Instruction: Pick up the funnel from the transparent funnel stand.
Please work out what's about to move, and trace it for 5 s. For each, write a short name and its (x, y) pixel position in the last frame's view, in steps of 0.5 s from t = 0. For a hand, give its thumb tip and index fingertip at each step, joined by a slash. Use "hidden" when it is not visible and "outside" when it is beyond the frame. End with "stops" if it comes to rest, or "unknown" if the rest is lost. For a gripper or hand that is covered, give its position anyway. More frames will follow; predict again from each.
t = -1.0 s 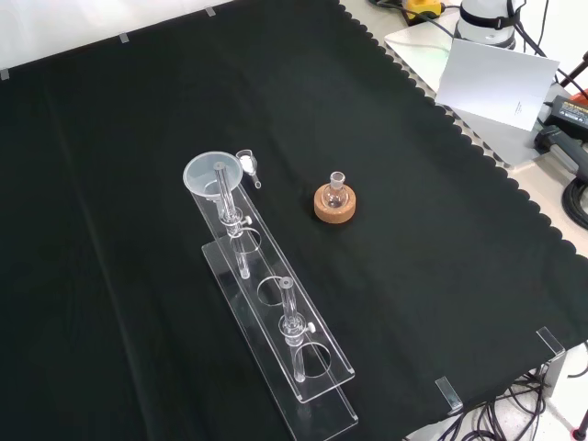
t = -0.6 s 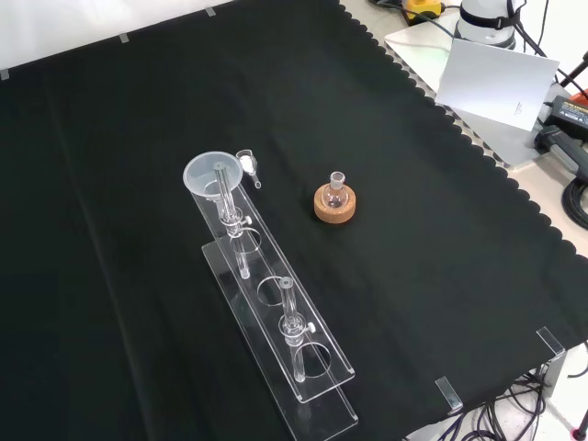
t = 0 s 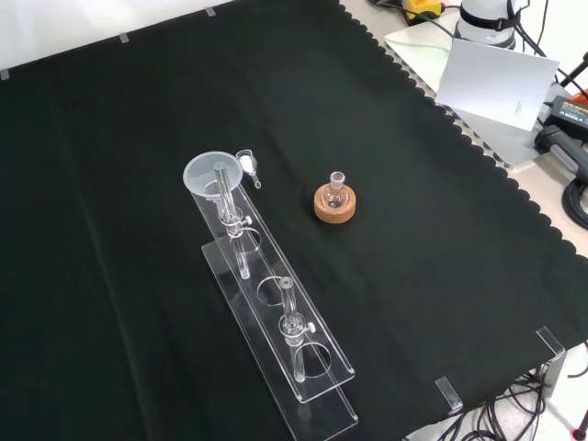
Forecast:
white five-fingered robot hand: outside outside (304, 48)/(193, 30) (276, 72)/(166, 51) (267, 110)/(163, 90) (249, 144)/(145, 130) (254, 174)/(153, 167) (265, 188)/(166, 186) (266, 193)/(169, 193) (264, 198)/(171, 198) (262, 198)/(169, 195)

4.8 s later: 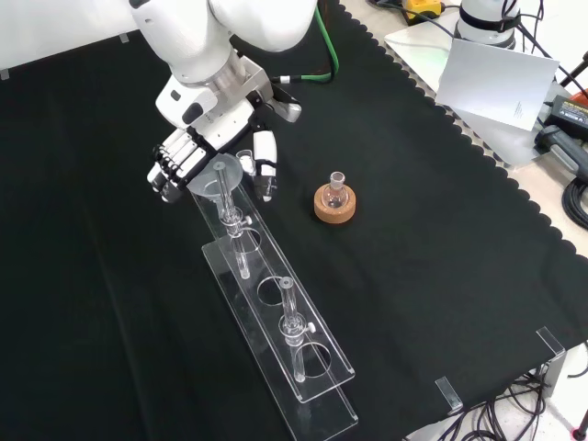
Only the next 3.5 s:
translucent plastic funnel: (213, 178) (213, 178) (213, 178) (213, 178) (211, 178) (211, 177) (212, 173) (210, 163)
white five-fingered robot hand: (266, 200)/(173, 200) (256, 195)/(164, 187) (250, 194)/(159, 188) (249, 196)/(162, 195) (245, 194)/(169, 196) (245, 192)/(172, 192) (245, 188)/(173, 187) (245, 179)/(172, 179)

